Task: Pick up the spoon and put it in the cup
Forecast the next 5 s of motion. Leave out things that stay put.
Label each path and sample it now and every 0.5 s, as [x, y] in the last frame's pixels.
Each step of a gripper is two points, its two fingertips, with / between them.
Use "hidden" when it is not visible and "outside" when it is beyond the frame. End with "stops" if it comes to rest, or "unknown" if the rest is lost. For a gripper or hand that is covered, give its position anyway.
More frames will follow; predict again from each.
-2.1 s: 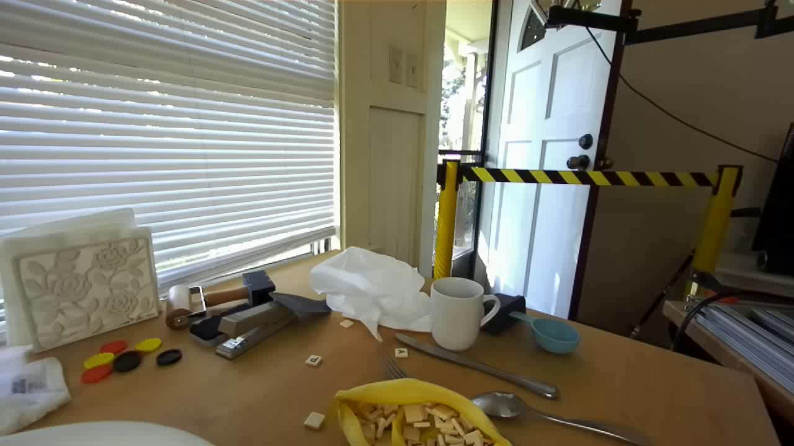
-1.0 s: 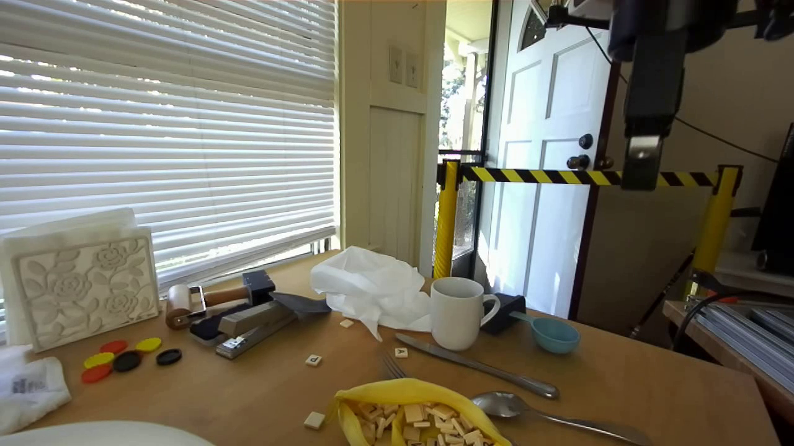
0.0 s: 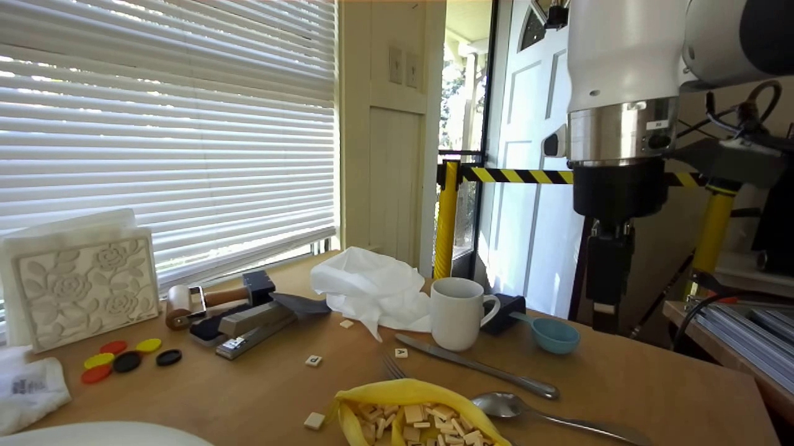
gripper: [613, 294]/[604, 329] [582, 317]/[573, 358] [578, 364]/[580, 419] [597, 377]/[601, 437] [571, 379]/[575, 431] [559, 400]/[564, 441] [560, 422]/outside [558, 438]/outside [557, 434]/[559, 442] [566, 434]/[567, 441] outside

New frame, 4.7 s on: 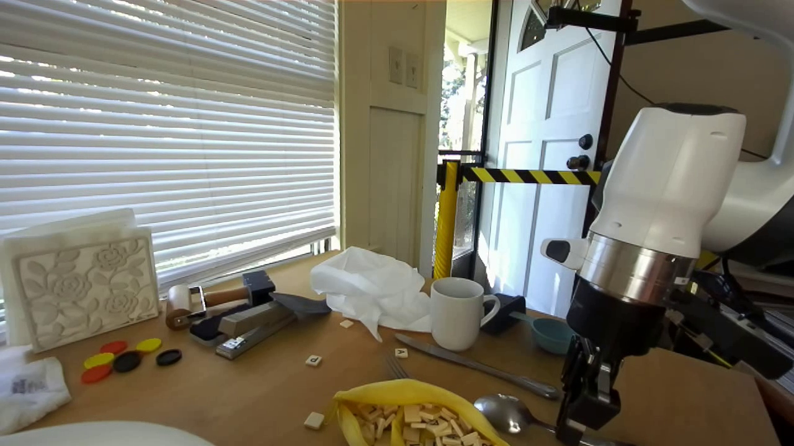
gripper: [567, 436]/[568, 444] outside [584, 434]/[584, 442] [584, 426]/[584, 433] [586, 416]/[581, 441] [572, 401]/[560, 432] [549, 410]/[547, 416] [553, 426]/[553, 426] [567, 439]/outside [573, 435]/outside [569, 433]/[566, 445]

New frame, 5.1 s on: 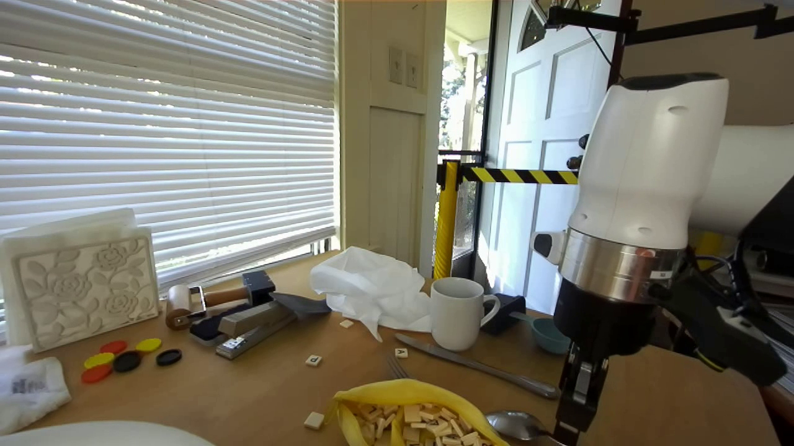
metal spoon: [558, 440] [558, 440] [558, 439] [557, 439] [589, 404] [579, 322] [569, 286] [560, 254] [546, 224] [522, 239] [528, 257]
gripper: [567, 432]/[565, 443] [564, 433]/outside [558, 442]/outside [556, 445]/outside [567, 398]/[566, 402] [552, 313]/[551, 316] [565, 249]/[564, 251] [568, 257]/[567, 259] [530, 228]/[530, 230] [510, 248]/[511, 250] [516, 267]/[517, 269]

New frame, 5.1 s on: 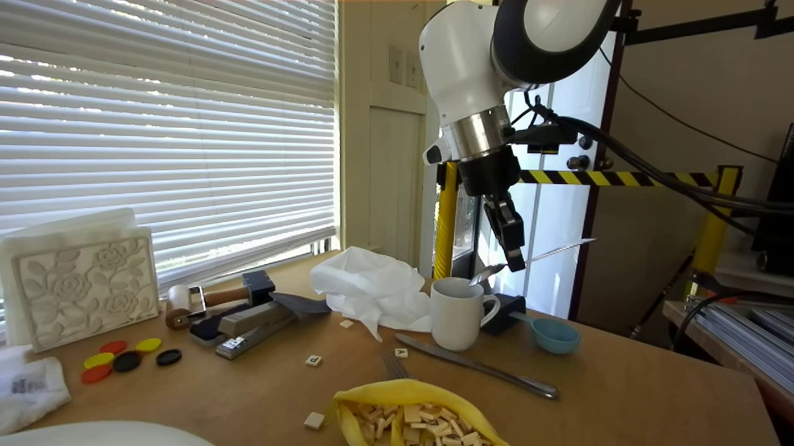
metal spoon: [530, 261] [526, 261] [519, 260] [506, 252] [496, 256] [491, 258] [488, 258] [487, 287] [482, 301] [484, 293] [488, 271]
white mug: [460, 313] [460, 313] [460, 313] [460, 313] [460, 313] [460, 313] [460, 313] [459, 324] [457, 329] [459, 322] [463, 301]
small letter tile: [401, 353] [401, 353] [401, 353] [401, 353] [401, 353] [401, 353] [401, 353] [388, 362] [381, 367] stops
gripper: [516, 267]/[517, 269] [512, 268]/[513, 270] [506, 267]/[508, 269] [495, 258]/[496, 259] [485, 264]/[487, 265] [481, 264]/[483, 265] [478, 261]/[480, 262] [479, 306]/[481, 308] [475, 310]/[477, 313] [461, 294]/[469, 309] [465, 269]/[471, 284]

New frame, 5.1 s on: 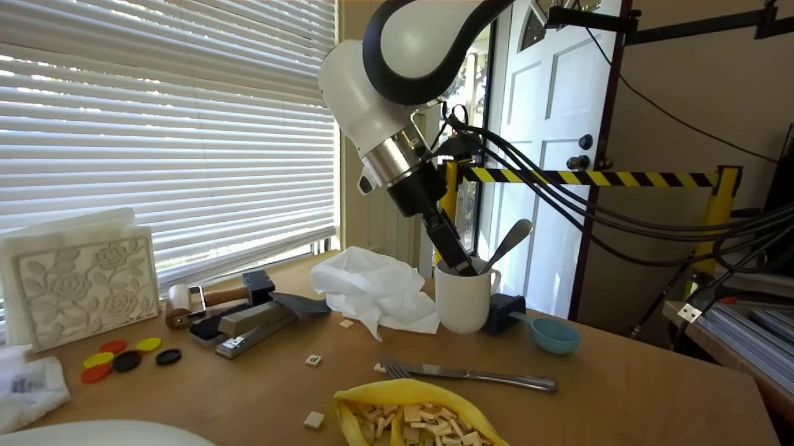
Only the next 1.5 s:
metal spoon: [489, 265] [477, 296] stops
white mug: [464, 296] [455, 319] stops
gripper: [467, 265]/[473, 281] [462, 286]/[465, 302] [458, 299]/[458, 300] [467, 248]/[466, 249]

